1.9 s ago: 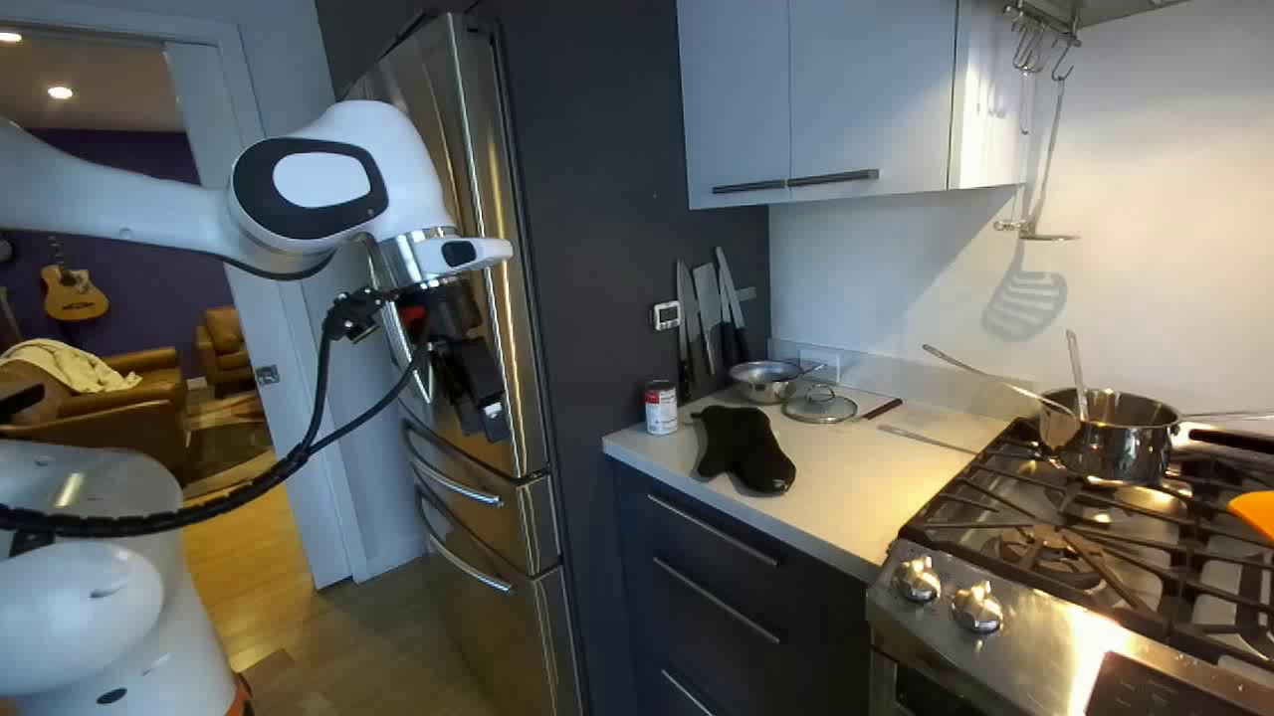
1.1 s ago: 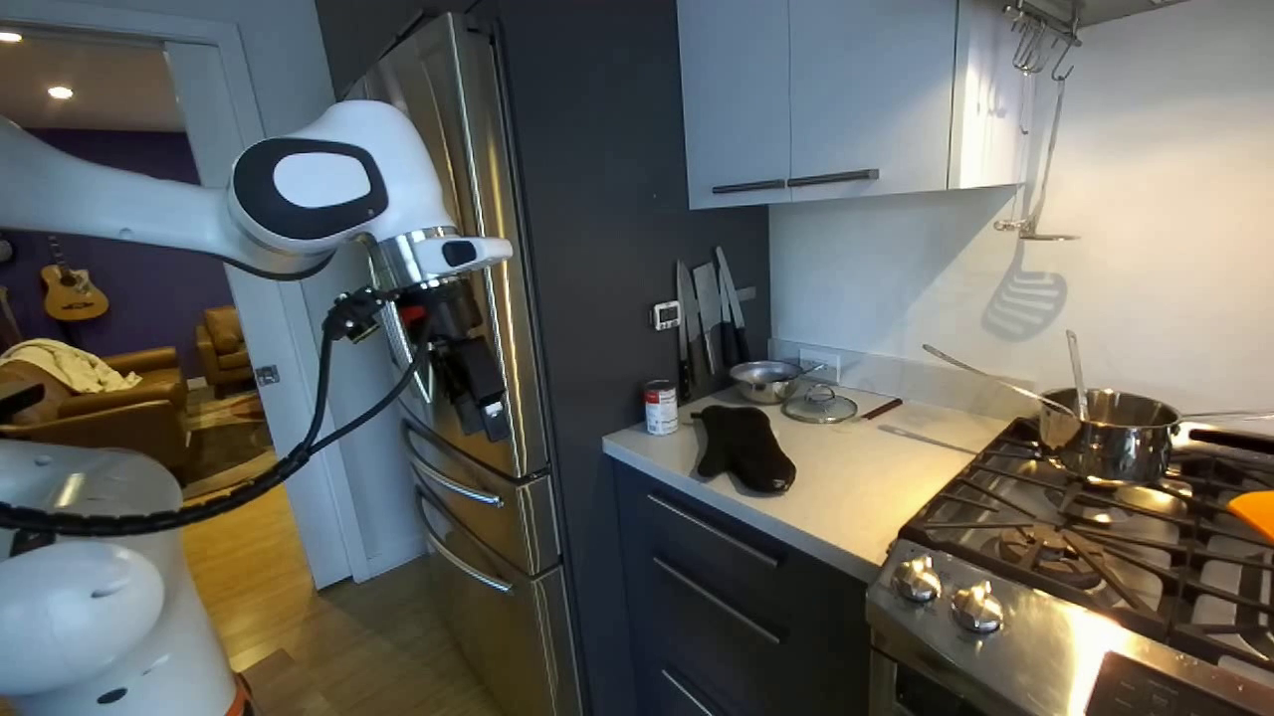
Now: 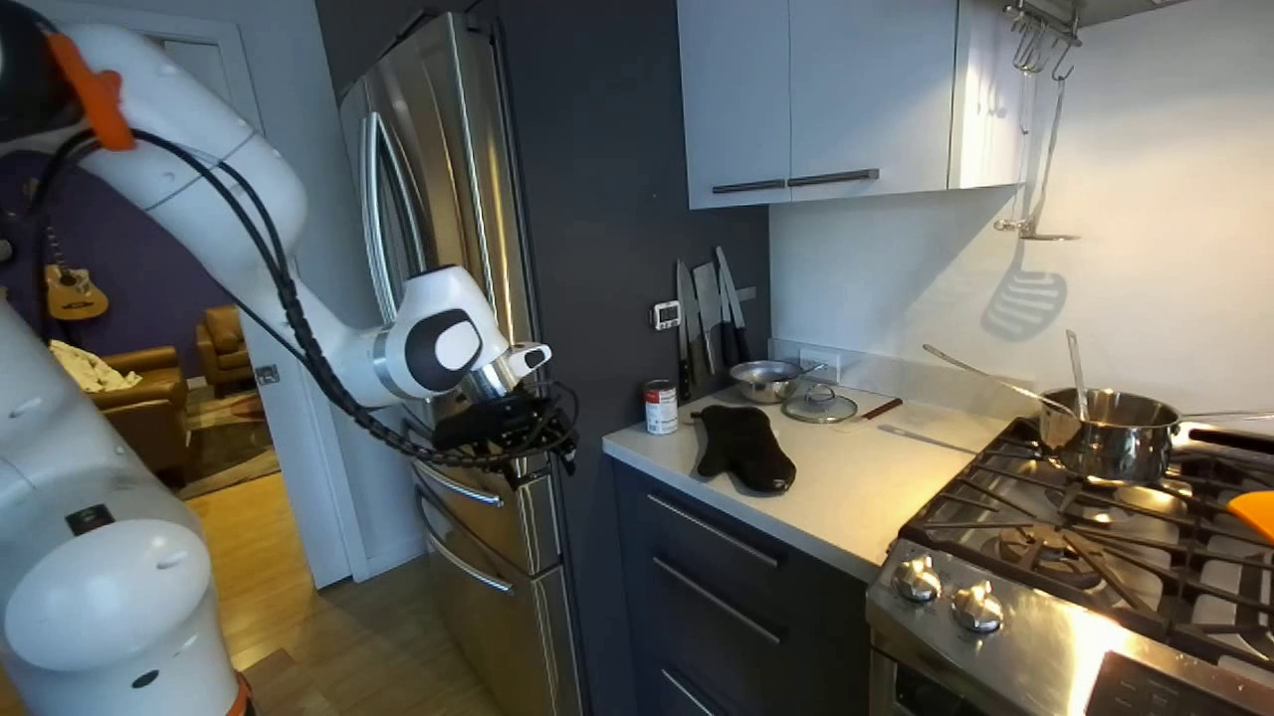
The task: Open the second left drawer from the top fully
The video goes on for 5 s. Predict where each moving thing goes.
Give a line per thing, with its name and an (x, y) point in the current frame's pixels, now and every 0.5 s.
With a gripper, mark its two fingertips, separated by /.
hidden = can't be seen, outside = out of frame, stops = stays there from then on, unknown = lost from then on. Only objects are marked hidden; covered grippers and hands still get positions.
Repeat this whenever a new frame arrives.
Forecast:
gripper: (569, 472)/(518, 486) (604, 504)/(554, 530) (610, 503)/(560, 531) (610, 499)/(563, 531) (612, 525)/(572, 561) (611, 582)/(574, 620) (638, 589)/(611, 630) (643, 565)/(620, 605) (653, 555)/(632, 595) (667, 564)/(646, 604) (680, 569)/(661, 609)

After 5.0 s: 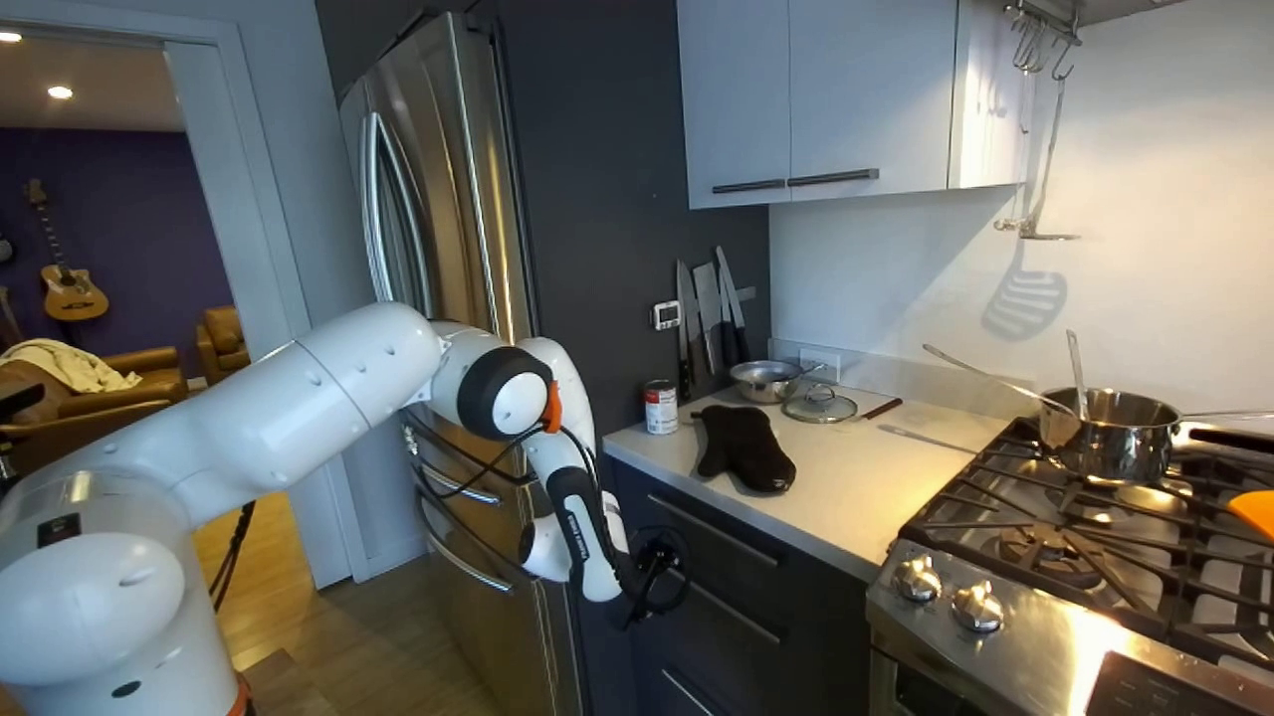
dark grey drawer with bar handle: (729, 640) (729, 640) (729, 640) (729, 640) (728, 641) (723, 646) (712, 653) (696, 660) (685, 663) stops
gripper: (680, 569)/(661, 609) (690, 574)/(670, 613) (697, 581)/(677, 620) (705, 586)/(693, 607) (703, 589)/(698, 597) (693, 596)/(688, 604) (668, 614)/(662, 621) (642, 651)/(621, 671) (610, 670)/(564, 701) (628, 620)/(580, 647) (652, 631)/(601, 646)

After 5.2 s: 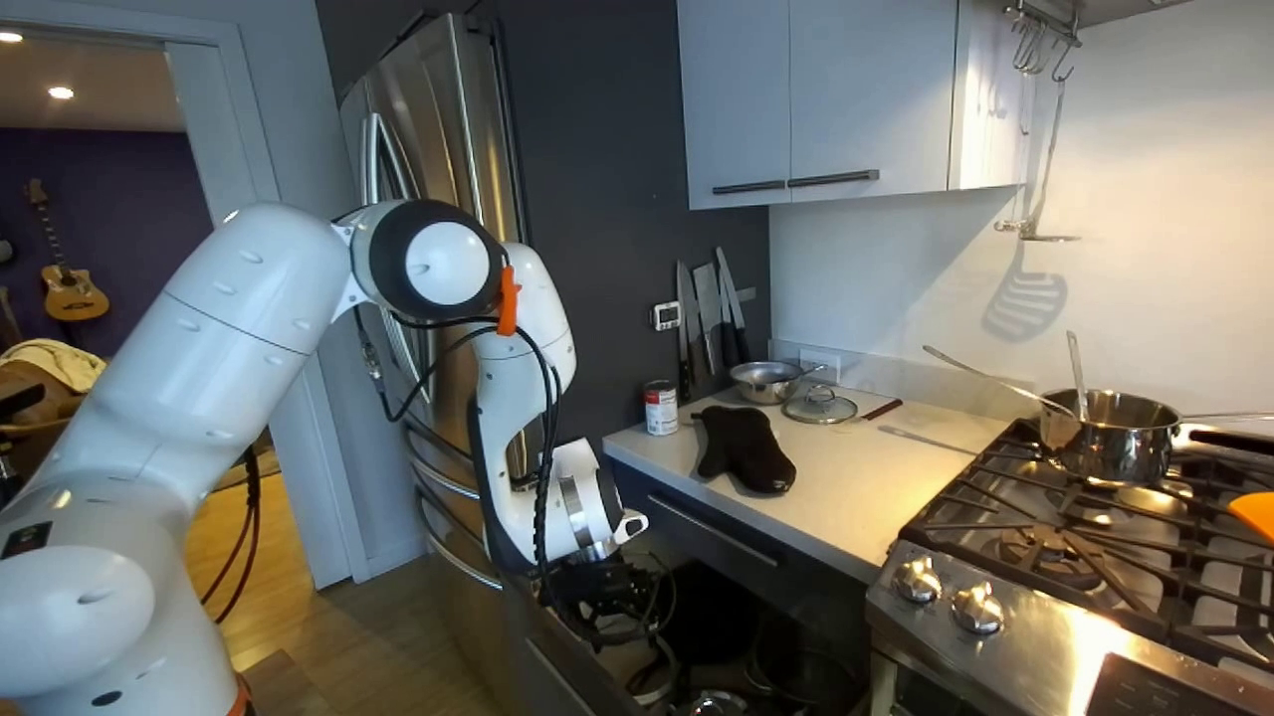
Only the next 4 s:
dark grey drawer with bar handle: (677, 664) (677, 664) (677, 664) (671, 666) (664, 667) (655, 669) (642, 673) stops
gripper: (651, 642)/(601, 649) (644, 649)/(595, 650) (643, 659)/(597, 652) (646, 676)/(601, 662) (630, 696)/(587, 673) (600, 705)/(558, 676) (612, 666)/(571, 639) (642, 592)/(600, 574) unknown

